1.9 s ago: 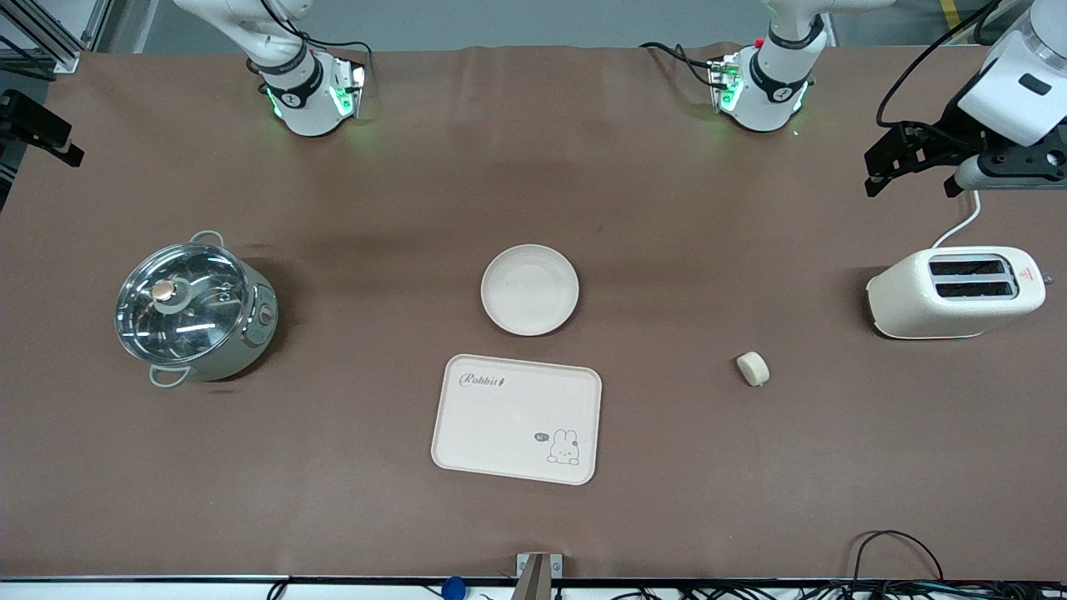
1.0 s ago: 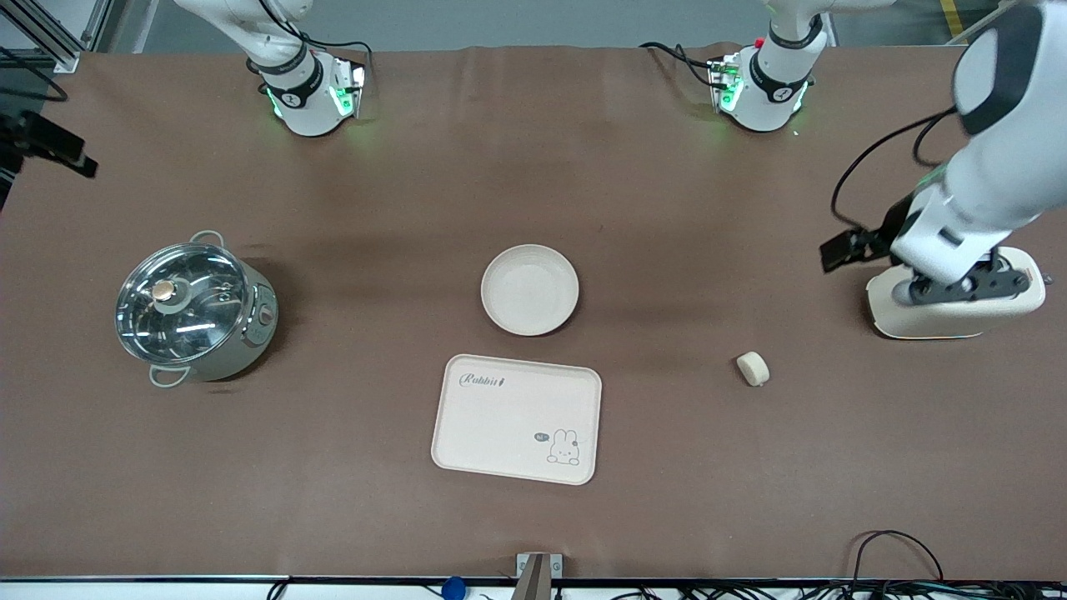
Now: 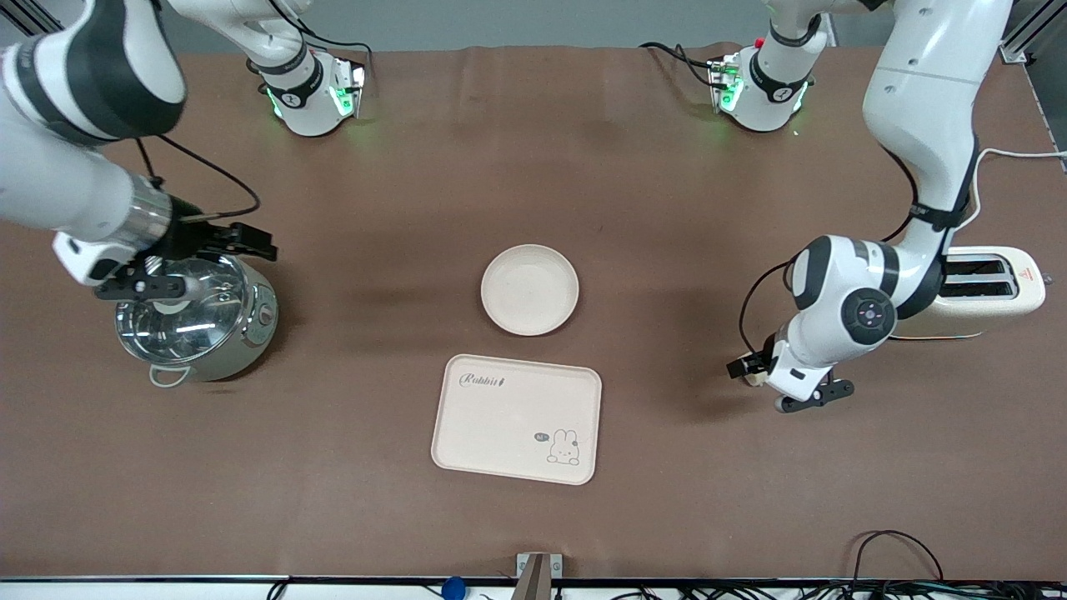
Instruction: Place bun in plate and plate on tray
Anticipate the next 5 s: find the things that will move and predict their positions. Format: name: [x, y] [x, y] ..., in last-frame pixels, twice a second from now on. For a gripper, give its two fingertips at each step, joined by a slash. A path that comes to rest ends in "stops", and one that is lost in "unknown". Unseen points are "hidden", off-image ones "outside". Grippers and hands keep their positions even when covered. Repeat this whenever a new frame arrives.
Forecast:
small white bun: [754, 368] [754, 368] hidden hidden hidden hidden [537, 290] [537, 290] [537, 290] [540, 291] [533, 297]
robot's left gripper: [736, 372]/[778, 360] [739, 371]/[767, 362] [722, 372]/[736, 366] [621, 334]/[635, 325] [544, 295]/[557, 284] [522, 298]/[545, 277] [564, 334]/[598, 300] [742, 323]/[797, 295] [812, 254]/[881, 236] [894, 223]/[968, 217] [899, 211]/[974, 209]
robot's right gripper: [222, 258]/[273, 255] [324, 260]/[372, 260] [419, 289]/[462, 292] [459, 281]/[500, 283] [467, 280]/[507, 282] [460, 282]/[500, 285] [460, 283]/[499, 286] [462, 286]/[501, 289] [470, 286]/[502, 287] [488, 287]/[491, 287] [483, 280]/[485, 280]

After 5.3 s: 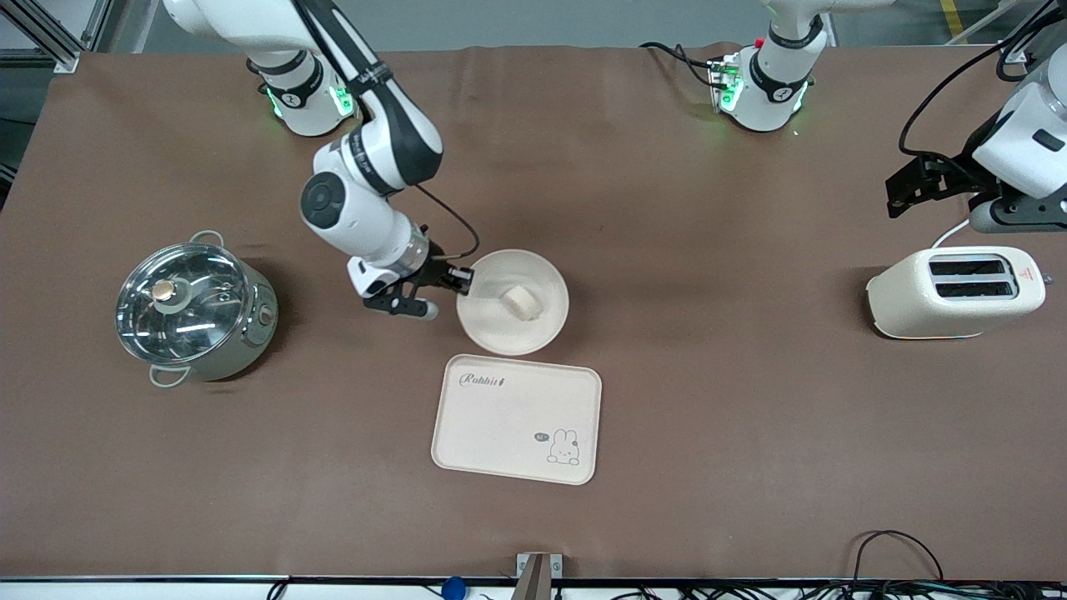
small white bun: [520, 303] [495, 362] [504, 415] [514, 422] stops
round cream plate: [512, 302] [485, 359] [494, 414] [504, 421] stops
robot's right gripper: [465, 289]/[467, 290] [440, 342]/[442, 343] [452, 389]/[453, 390] [468, 395]/[469, 396] [462, 400]/[470, 404] [446, 394]/[478, 411] [391, 374]/[424, 391] [247, 311]/[291, 320] [119, 235]/[174, 241] [34, 185]/[103, 193] [26, 182]/[96, 191]

